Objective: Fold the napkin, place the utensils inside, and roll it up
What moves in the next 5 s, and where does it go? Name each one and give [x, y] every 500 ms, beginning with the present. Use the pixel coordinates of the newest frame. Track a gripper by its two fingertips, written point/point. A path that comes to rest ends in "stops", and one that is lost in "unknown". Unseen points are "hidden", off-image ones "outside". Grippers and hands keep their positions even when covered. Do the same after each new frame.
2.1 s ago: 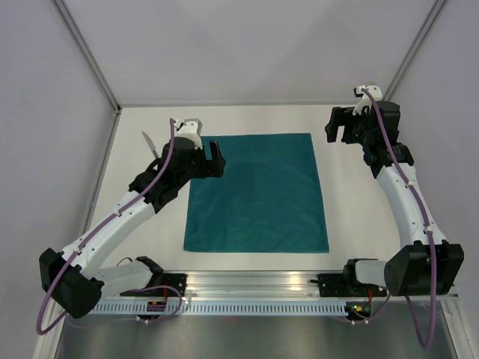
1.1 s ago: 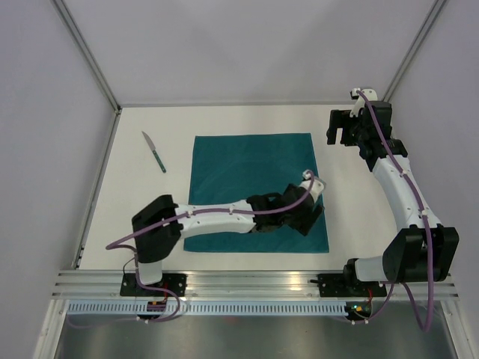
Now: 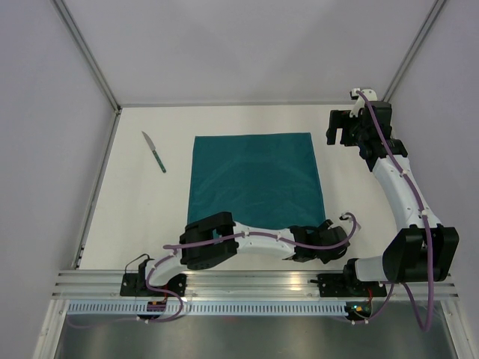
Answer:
teal cloth napkin: [256, 194] [258, 195] [258, 196] [251, 191] [241, 184] [238, 181] stops
robot's left gripper: [323, 241]/[331, 251] [327, 244]/[327, 244] [325, 235]/[325, 235] [288, 188]/[288, 188] [246, 148]/[246, 148] [228, 137]/[228, 137] [225, 137]/[225, 137] [217, 134]/[217, 134] [211, 132]/[211, 132] stops

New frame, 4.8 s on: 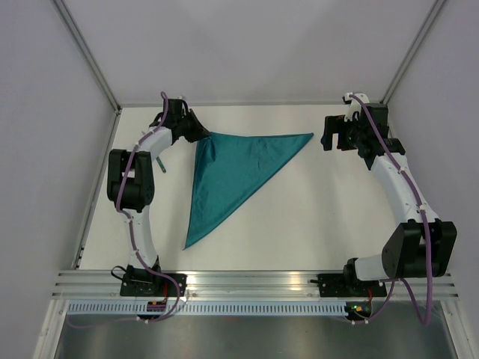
knife with teal handle: [154, 152] [154, 152] [154, 152] [154, 152] [155, 152] [156, 151] [197, 141] [242, 157] [255, 173] [258, 180] [258, 182]
robot's left gripper: [210, 134]/[210, 134] [191, 135]/[200, 127] [161, 146]/[169, 139] [155, 161]/[162, 156] [158, 158]/[158, 158] [160, 158]/[160, 158] [198, 143]/[198, 143] [239, 167]/[239, 167] [249, 186]/[249, 186] stops

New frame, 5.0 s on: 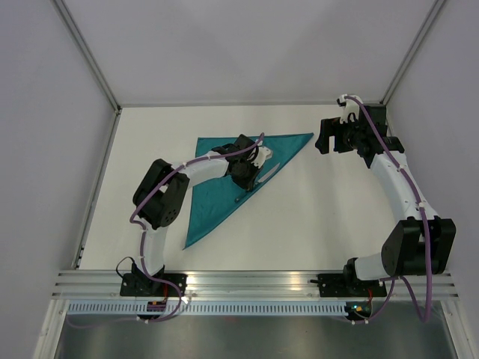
teal cloth napkin: [237, 179] [237, 179] [237, 179] [237, 179] [237, 179] [237, 179] [237, 179] [237, 179] [237, 176] [240, 171] [244, 168]
robot's left gripper: [251, 190]/[251, 190] [251, 189]/[251, 189] [249, 180]/[256, 185] [187, 123]/[200, 123] [159, 132]/[175, 130] [154, 137]/[170, 134] [154, 139]/[170, 136] [154, 139]/[170, 136] [162, 135]/[177, 133] [179, 129]/[193, 127] [195, 127]/[207, 125]
robot's right gripper: [317, 144]/[340, 139] [317, 144]/[339, 140] [315, 145]/[337, 140] [263, 172]/[280, 158] [206, 244]/[210, 224] [187, 254]/[190, 237] [187, 251]/[189, 237] [185, 242]/[185, 240] [190, 226]/[190, 225] [219, 178]/[219, 178] [258, 166]/[258, 166]

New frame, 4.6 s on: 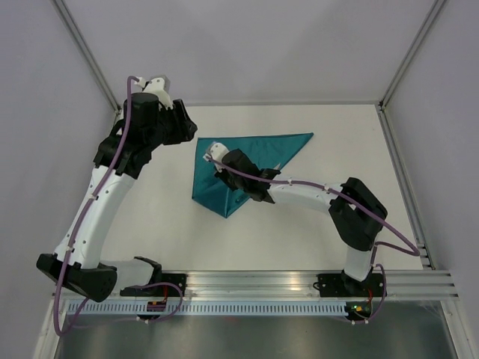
robot's left gripper: [182, 128]/[196, 127] [196, 127]/[209, 126] [204, 132]/[216, 131] [207, 136]/[219, 135] [208, 137]/[220, 136] [210, 138]/[221, 137] [211, 140]/[223, 139] [212, 142]/[223, 142] [211, 145]/[223, 144] stops
robot's right gripper: [227, 174]/[227, 174] [261, 166]/[261, 166] [272, 163]/[272, 163] [274, 163]/[274, 163] [274, 167]/[278, 165] [281, 144]/[293, 140] [303, 137]/[313, 138] [304, 138]/[312, 141] [307, 135]/[311, 137] [307, 136]/[307, 136] [283, 129]/[283, 129]

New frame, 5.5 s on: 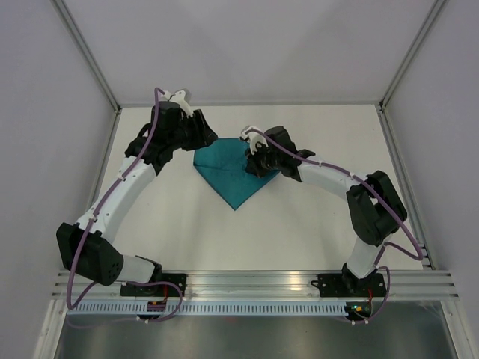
teal cloth napkin: [237, 169] [232, 173] stops
robot's left gripper: [205, 139]/[217, 137] [204, 142]/[215, 139] [204, 142]/[215, 139] [203, 142]/[215, 139] [193, 145]/[205, 140] [183, 174]/[183, 174] [187, 176]/[187, 176] [191, 167]/[191, 167] [197, 162]/[197, 162] [203, 157]/[203, 157] [187, 150]/[195, 146]
robot's right gripper: [247, 168]/[247, 168] [239, 186]/[239, 186] [232, 197]/[233, 197] [227, 207]/[229, 201] [231, 201]/[236, 190] [266, 150]/[272, 145] [275, 165]/[278, 163] [275, 174]/[277, 171] [270, 187]/[273, 184] [264, 199]/[266, 196] [275, 186]/[281, 179]

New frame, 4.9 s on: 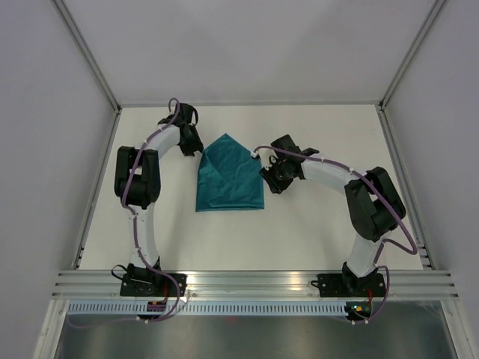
teal cloth napkin: [230, 174] [230, 174] [230, 174] [230, 174] [230, 174] [230, 174] [230, 174] [232, 175] [240, 173] [248, 173] [257, 175]
robot's left gripper: [195, 154]/[200, 152] [177, 123]/[188, 118] [168, 131]/[182, 127] [171, 136]/[185, 132] [176, 138]/[189, 134] [181, 140]/[195, 137] [184, 140]/[197, 138] [196, 139]/[209, 139] [207, 147]/[221, 153] [237, 164]/[248, 175] [249, 182]/[256, 194]
robot's right gripper: [272, 191]/[277, 185] [255, 190]/[262, 175] [234, 218]/[235, 202] [231, 213]/[232, 196] [236, 208]/[237, 193] [236, 209]/[236, 197] [236, 208]/[236, 203] [241, 205]/[241, 202] [251, 203]/[250, 200] [259, 203]/[258, 200] [265, 206]/[265, 203]

